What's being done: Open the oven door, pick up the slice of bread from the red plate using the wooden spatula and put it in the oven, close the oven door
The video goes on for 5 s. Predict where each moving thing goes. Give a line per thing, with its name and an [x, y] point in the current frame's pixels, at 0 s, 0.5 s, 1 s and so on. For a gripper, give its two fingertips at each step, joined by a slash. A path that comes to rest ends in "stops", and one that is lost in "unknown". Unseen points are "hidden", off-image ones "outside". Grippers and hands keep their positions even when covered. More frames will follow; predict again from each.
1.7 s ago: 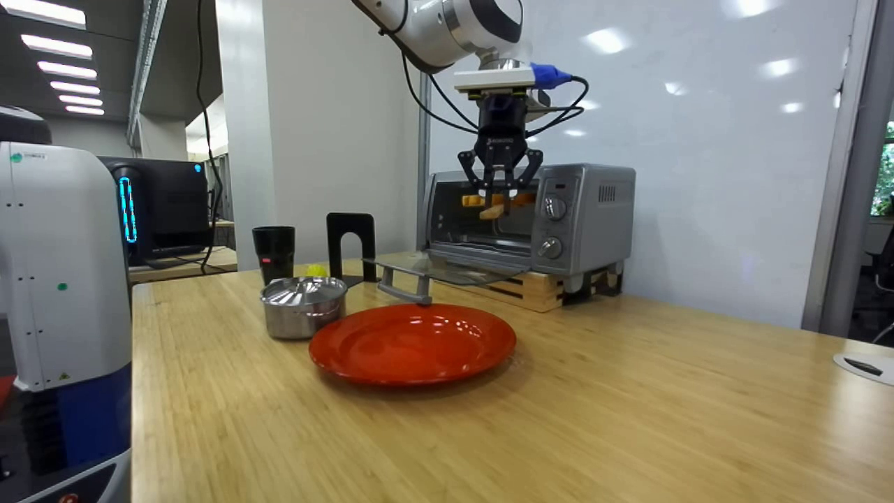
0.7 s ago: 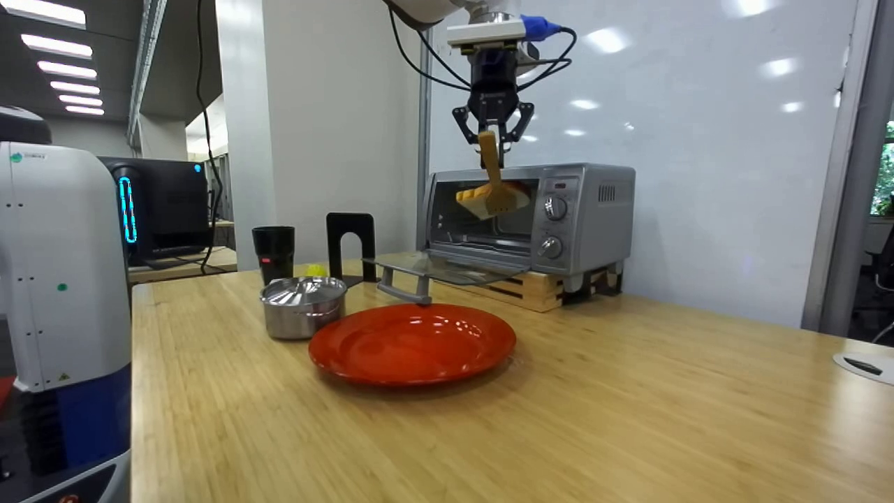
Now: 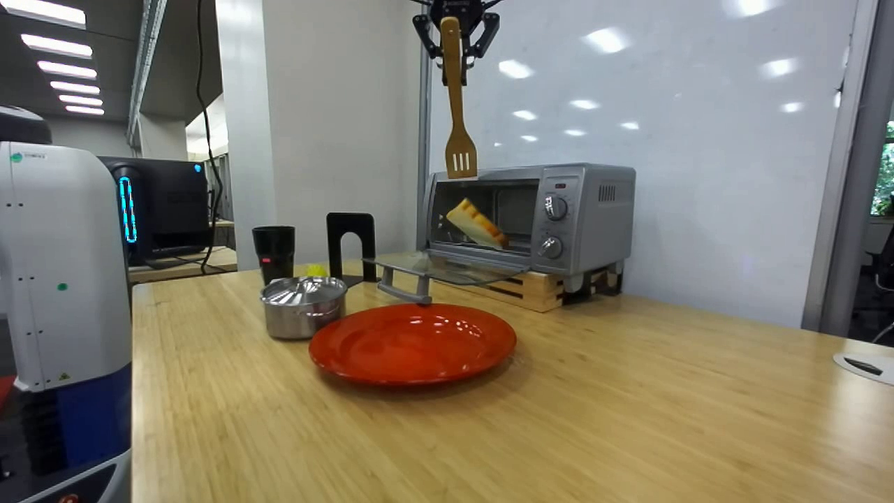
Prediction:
wooden spatula: [457, 102] [446, 98] [426, 99] [414, 98] [390, 104] [342, 127] [311, 144] [299, 155] [292, 169] [277, 198] [255, 251]
black robot gripper: [446, 85]/[465, 85] [435, 81]/[454, 81] [416, 82]/[436, 82] [403, 74]/[428, 76] [379, 77]/[408, 81] [330, 104]/[365, 113] [302, 123]/[341, 135] [293, 134]/[335, 147] [286, 148]/[329, 160] [271, 177]/[315, 188] [244, 231]/[294, 239]

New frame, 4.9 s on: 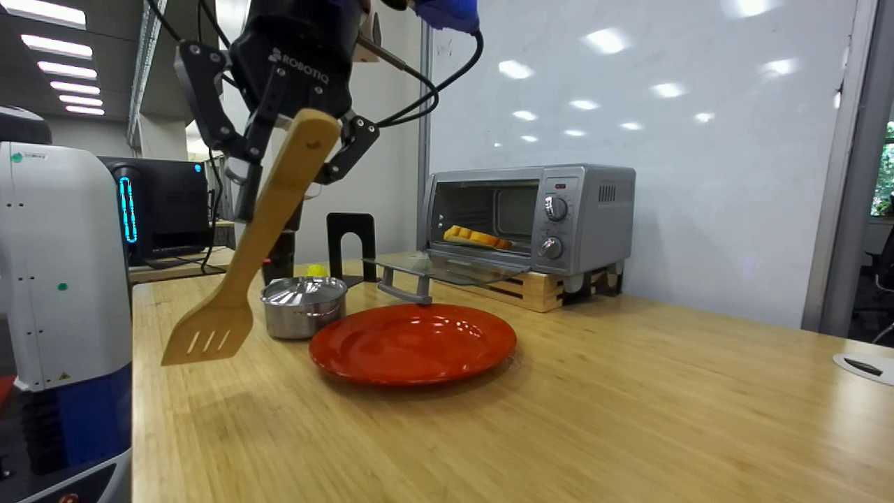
wooden spatula: [251, 243] [280, 302] [304, 346] [321, 404] [345, 430] [325, 430] [310, 430] stops
black robot gripper: [242, 221]/[291, 231] [263, 295]/[314, 296] [281, 350]/[330, 344] [294, 409]/[343, 396] [320, 448]/[367, 437] [303, 460]/[356, 449] [274, 460]/[360, 444] [246, 368]/[375, 356] [297, 256]/[406, 235] [354, 220]/[435, 180] [393, 219]/[457, 170]

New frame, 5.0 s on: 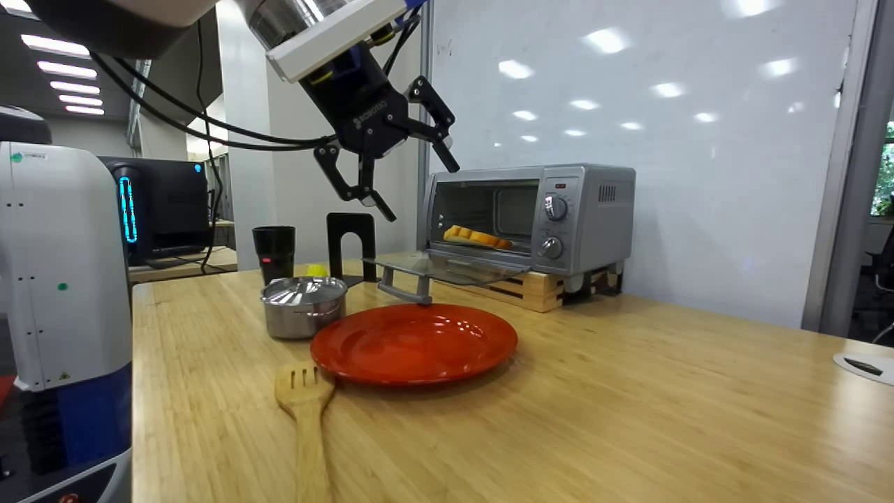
black robot gripper: [393, 219]/[457, 170] [410, 238]/[469, 189] [402, 284]/[461, 240] [398, 291]/[457, 248] [397, 292]/[454, 249] [418, 287]/[465, 240] [429, 302]/[473, 257] [439, 311]/[477, 264] [449, 310]/[479, 260] [454, 304]/[479, 252] [459, 296]/[482, 245]

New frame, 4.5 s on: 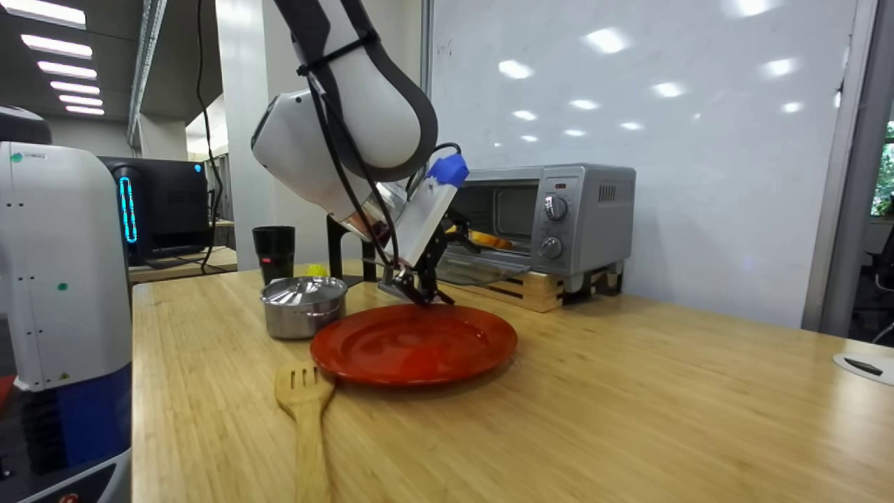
glass oven door: [444, 270] [444, 270] [444, 270] [444, 268] [444, 260] [450, 238] [459, 226] [468, 219] [476, 215] stops
black robot gripper: [454, 303]/[479, 251] [459, 295]/[482, 245] [451, 291]/[475, 240] [451, 288]/[473, 238] [453, 271]/[472, 218] [466, 238]/[482, 184] [481, 216]/[493, 164] [499, 201]/[511, 149] [514, 196]/[528, 145] [523, 193]/[539, 144] [516, 188]/[539, 140]

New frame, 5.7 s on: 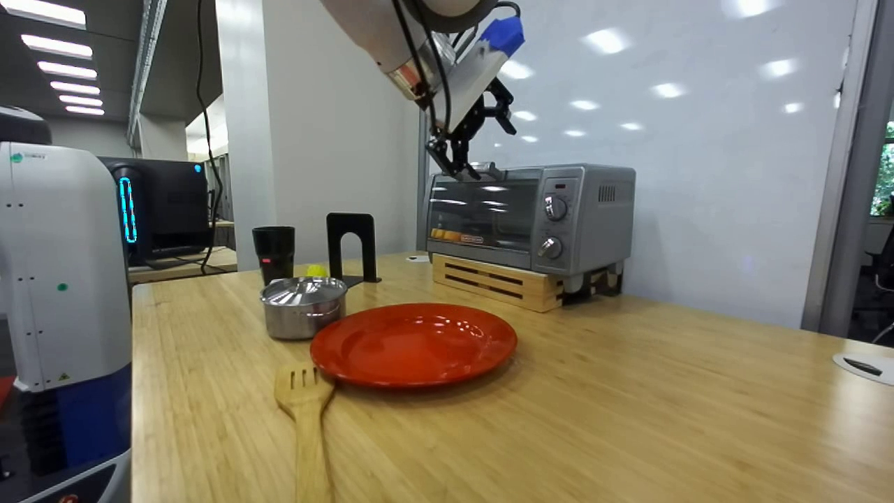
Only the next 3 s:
black robot gripper: [478, 177]/[514, 133] [417, 206]/[471, 169] [370, 239]/[418, 220] [324, 273]/[365, 272] [292, 291]/[327, 304] [308, 238]/[343, 249] [334, 159]/[370, 162]

